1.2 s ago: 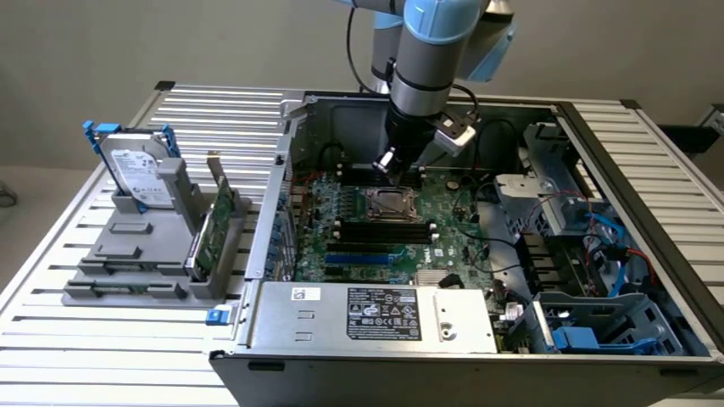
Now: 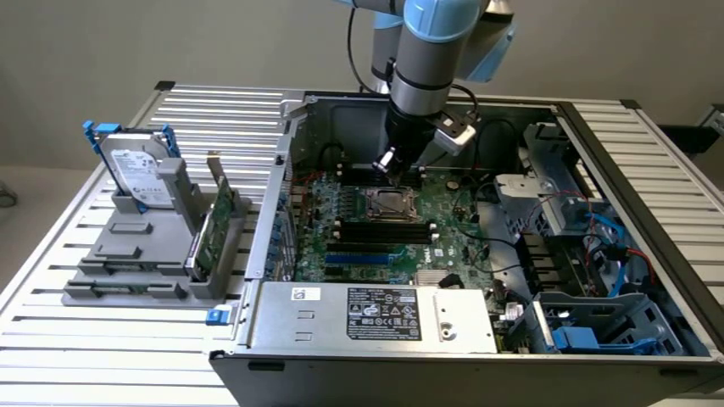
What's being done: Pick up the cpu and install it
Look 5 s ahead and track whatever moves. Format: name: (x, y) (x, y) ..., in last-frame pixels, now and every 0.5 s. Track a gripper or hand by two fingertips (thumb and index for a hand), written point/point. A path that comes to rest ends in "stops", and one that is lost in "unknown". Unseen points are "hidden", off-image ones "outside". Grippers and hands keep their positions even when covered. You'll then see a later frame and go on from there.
metal CPU socket lever: (389, 187) (389, 186) (389, 186) (388, 186) (388, 185) (387, 183) (386, 180) (385, 177) (381, 175) stops
gripper: (396, 184)/(396, 184) (395, 184)/(396, 184) (395, 183)/(395, 183) (395, 182)/(395, 182) (395, 181)/(395, 181) (395, 181)/(395, 181) (394, 178)/(394, 178) (392, 173)/(392, 173) (389, 169)/(389, 168) (385, 164)/(386, 164) (384, 164)/(384, 164)

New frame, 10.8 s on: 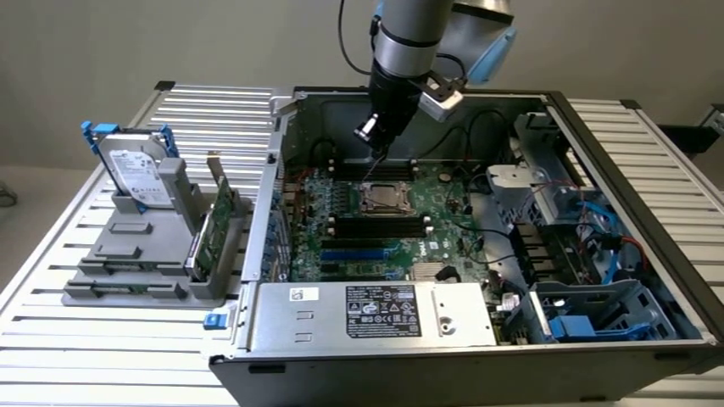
human hand: outside outside (489, 405)/(502, 377) (466, 405)/(469, 327) (462, 405)/(462, 315) (463, 405)/(460, 314) stops

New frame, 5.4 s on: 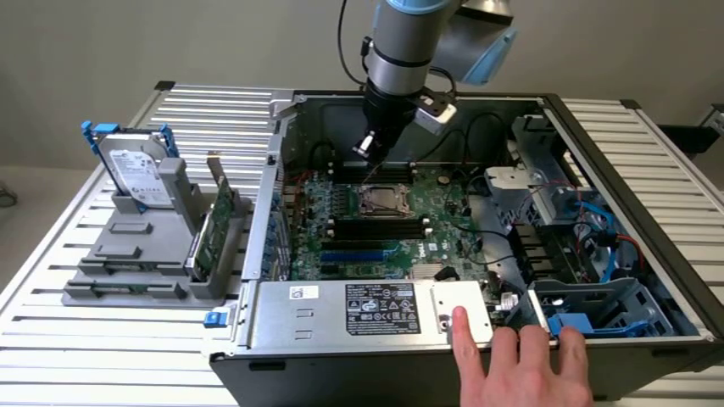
human hand: (463, 405)/(459, 309) (463, 405)/(459, 309) (463, 405)/(459, 309) (463, 405)/(459, 309) (463, 405)/(461, 310) (467, 405)/(472, 314) (471, 405)/(482, 319) (475, 405)/(493, 323) (478, 405)/(503, 328) outside outside

